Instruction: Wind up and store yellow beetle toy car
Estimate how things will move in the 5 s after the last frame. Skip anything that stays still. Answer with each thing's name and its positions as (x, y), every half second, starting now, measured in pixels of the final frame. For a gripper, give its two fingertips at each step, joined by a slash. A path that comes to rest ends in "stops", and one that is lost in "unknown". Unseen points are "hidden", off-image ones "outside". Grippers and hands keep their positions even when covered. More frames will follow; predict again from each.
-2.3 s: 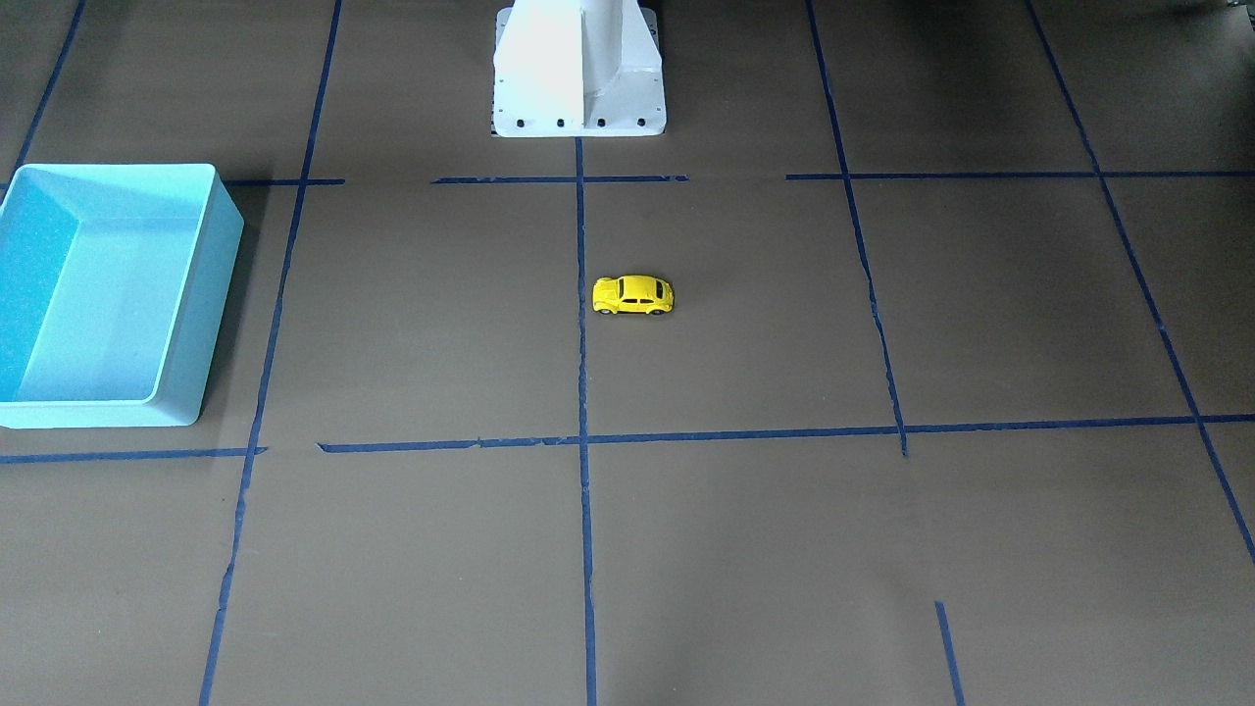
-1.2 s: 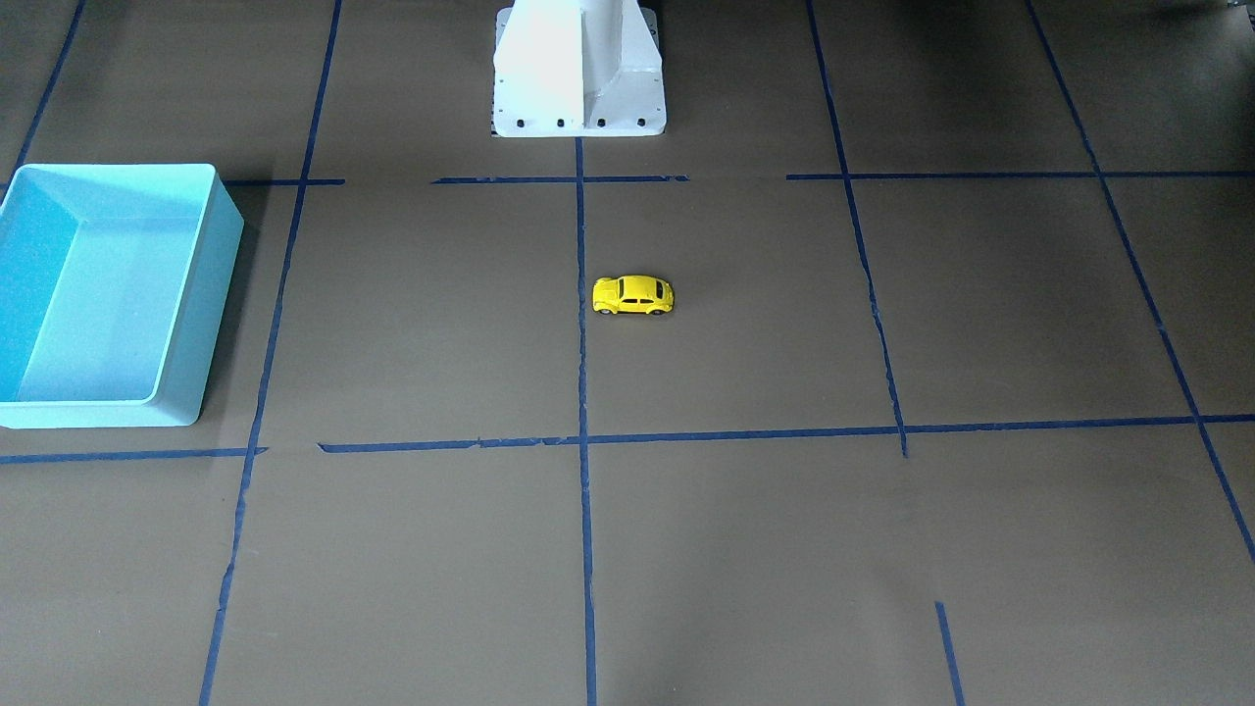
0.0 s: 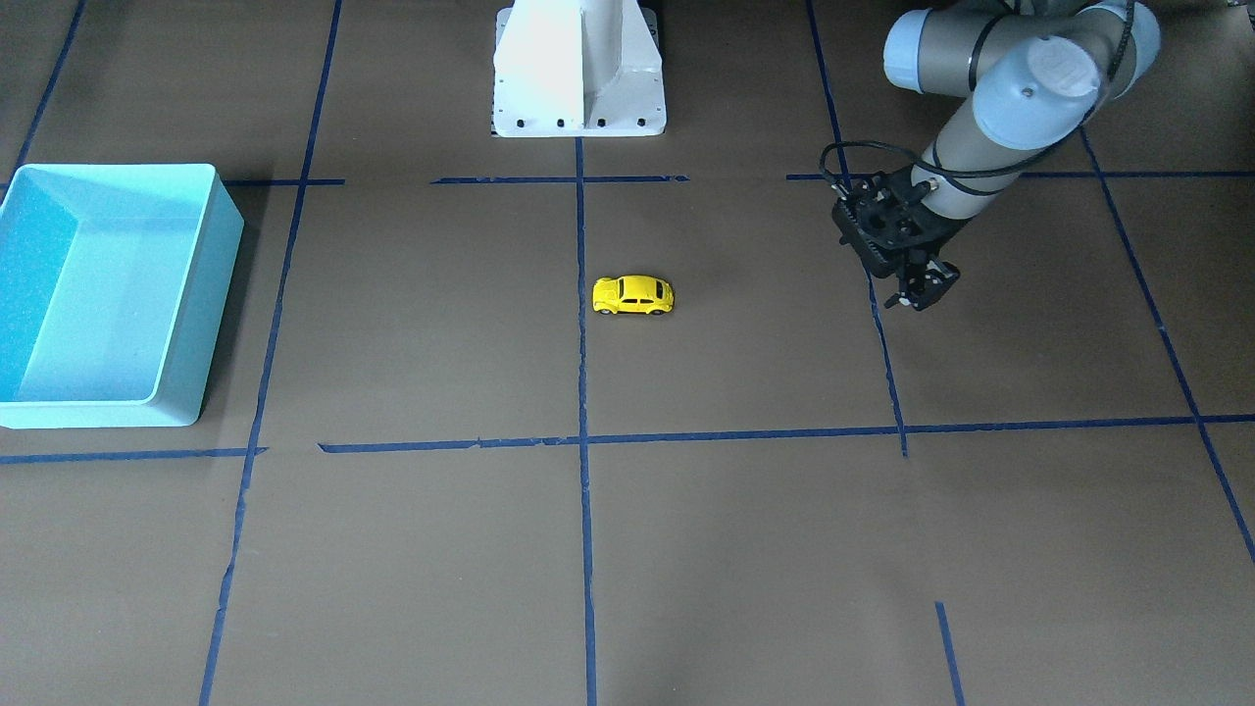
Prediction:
yellow beetle toy car: (633, 294) (633, 294) (633, 294) (633, 294) (633, 294) (633, 294) (633, 292) (633, 290) (621, 285) (608, 280) (622, 276)
robot's left gripper: (885, 311)/(843, 253) (759, 334)/(743, 275) (679, 337)/(676, 277) (639, 310)/(642, 253) (631, 315)/(636, 259) (620, 317)/(625, 267) (613, 310)/(618, 270) (611, 308)/(616, 278) (604, 304)/(608, 277) (587, 297)/(592, 271) (596, 291)/(600, 264)

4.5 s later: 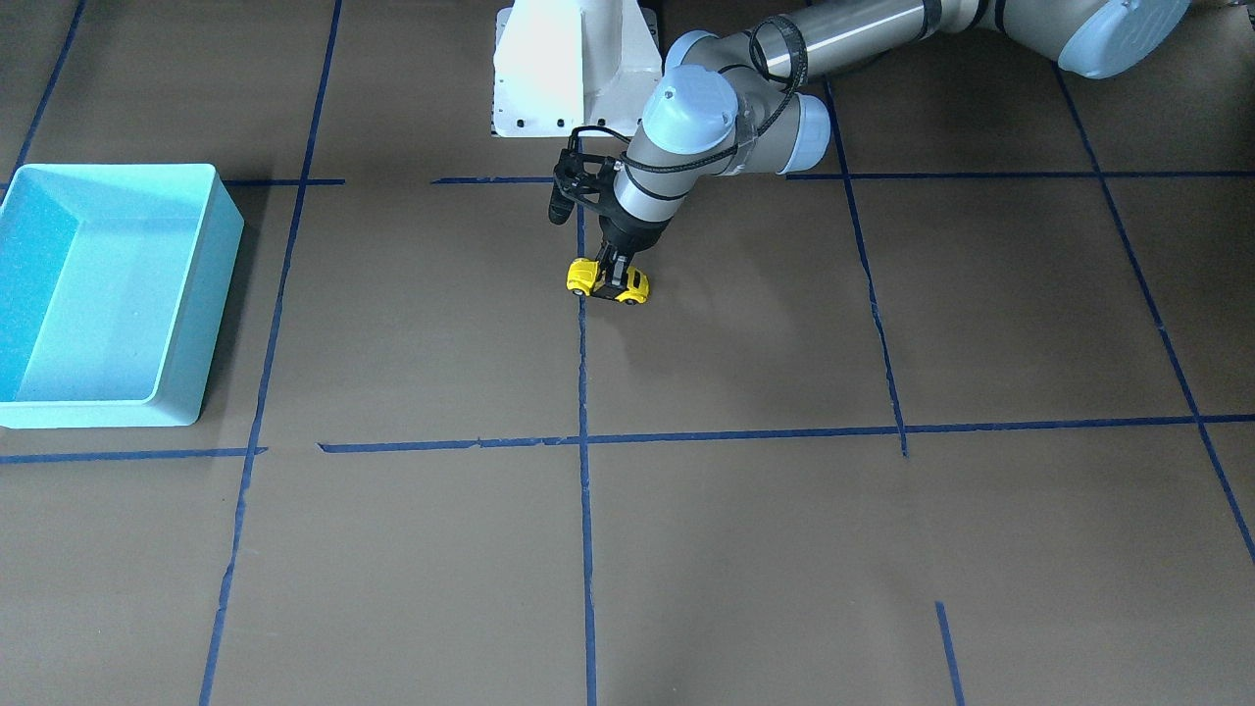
yellow beetle toy car: (608, 280) (622, 276) (636, 272) (652, 267) (669, 261) (678, 258) (687, 256) (690, 255) (689, 255) (688, 255) (603, 243)
robot's left gripper: (587, 297)/(592, 271) (596, 291)/(600, 264) (611, 288)/(615, 262) (631, 283)/(635, 256) (651, 275)/(655, 249) (665, 270)/(668, 244) (667, 271)/(671, 245) (673, 272)/(677, 246) (683, 275)/(685, 249) (695, 287)/(699, 239) (713, 290)/(716, 236)

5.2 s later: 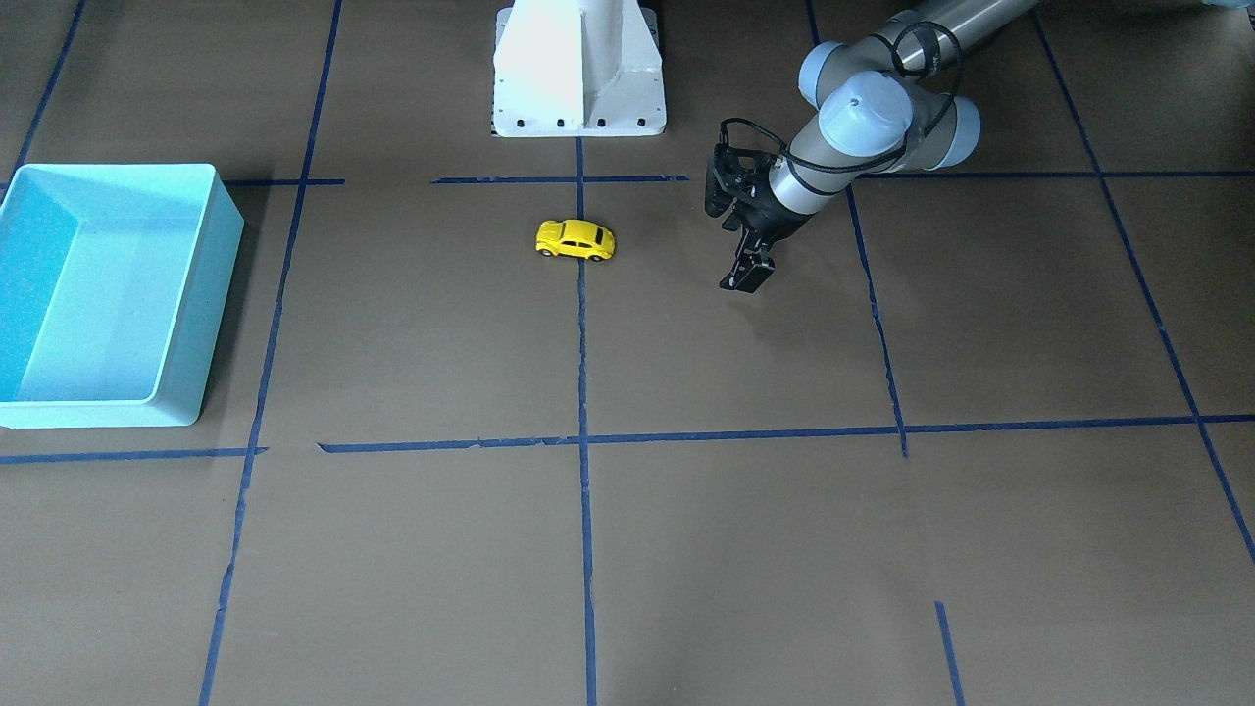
yellow beetle toy car: (575, 239) (540, 235) (505, 230) (482, 227) stops
robot's left gripper: (717, 289)/(721, 236) (729, 294)/(730, 239) (741, 290)/(741, 235) (761, 280)/(758, 223) (772, 281)/(767, 224) (838, 287)/(821, 228) (910, 305)/(879, 248) (976, 307)/(925, 258) (1069, 295)/(1003, 261) (1151, 277)/(1082, 259) (1243, 244)/(1177, 240)
robot's right gripper: outside outside outside outside outside (109, 199)/(29, 257) (275, 161)/(233, 226) (383, 133)/(368, 193) (421, 129)/(413, 187) (449, 150)/(442, 208) (464, 166)/(457, 223)

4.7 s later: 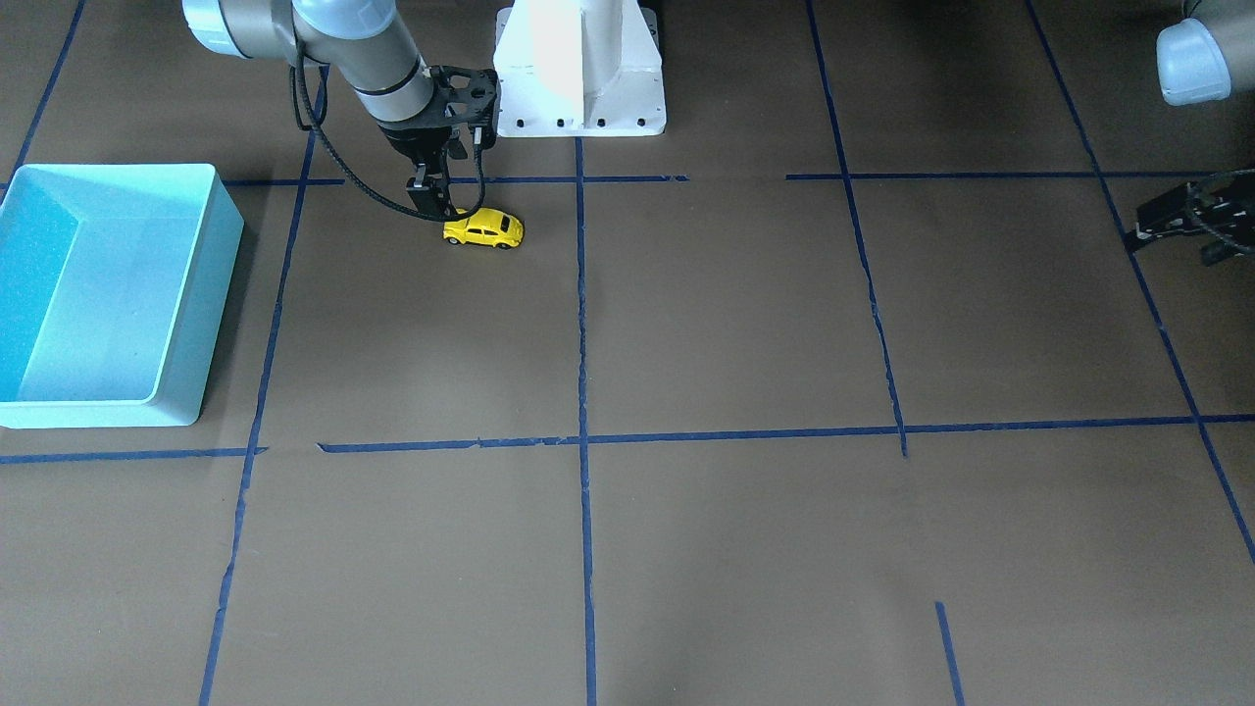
yellow beetle toy car: (482, 227) (482, 227) (482, 227) (482, 227) (482, 227) (484, 217) (395, 220) (262, 228) (129, 237) (72, 273) (83, 315)
robot's left gripper: (1180, 273)/(1111, 259) outside/(1202, 225) outside/(1243, 220) outside/(1250, 221) outside/(1250, 230) outside/(1229, 230) stops
robot's right gripper: (458, 158)/(452, 216) (464, 168)/(457, 225) (464, 182)/(455, 236) (480, 198)/(472, 250) (488, 207)/(480, 254) (492, 202)/(487, 231) (475, 194)/(468, 220) (339, 195)/(325, 225) (135, 219)/(122, 253) (66, 261)/(53, 295) (90, 311)/(77, 343)

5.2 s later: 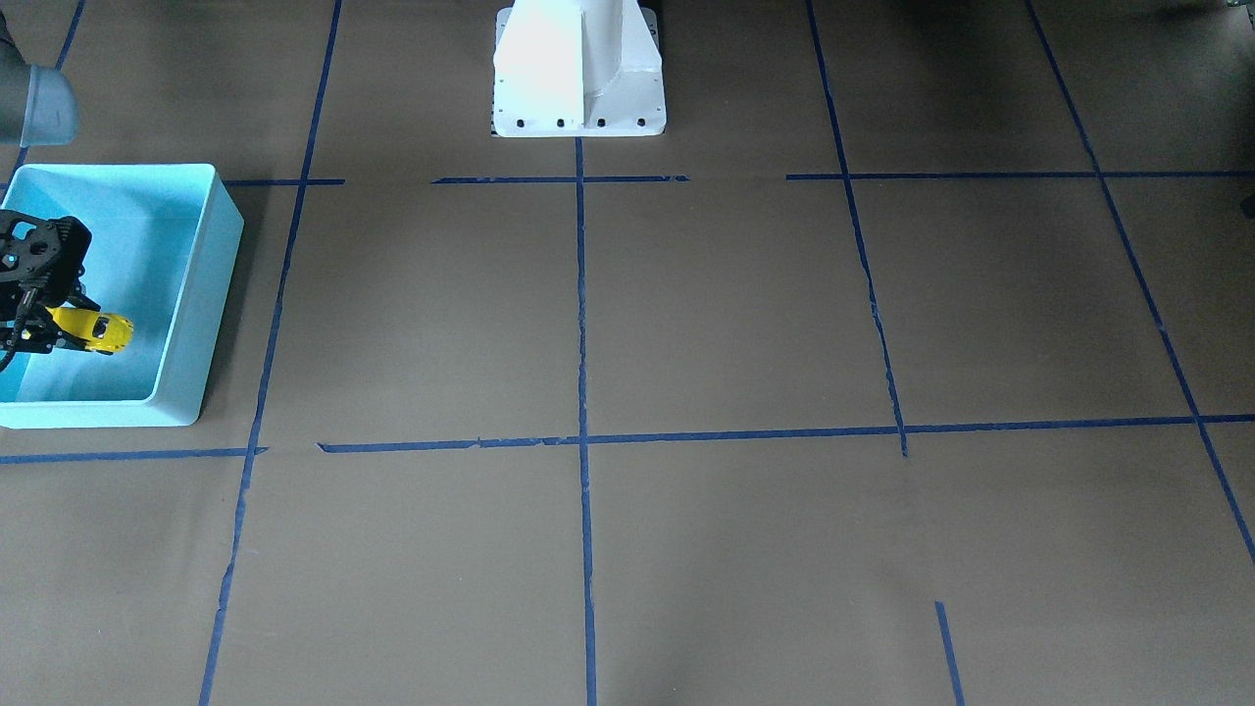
yellow beetle toy car: (86, 329) (123, 318) (139, 296) (144, 280) stops
robot's left gripper: outside/(1230, 227) outside/(1231, 226) outside/(1230, 223) outside/(1228, 227) outside/(1232, 238) outside/(1232, 240) outside/(1232, 242) outside/(1232, 246) stops
robot's right gripper: (106, 310)/(95, 342) (146, 289)/(140, 320) (145, 263)/(140, 294) (144, 260)/(139, 292) (145, 239)/(136, 303) (121, 209)/(101, 278) outside outside outside outside outside

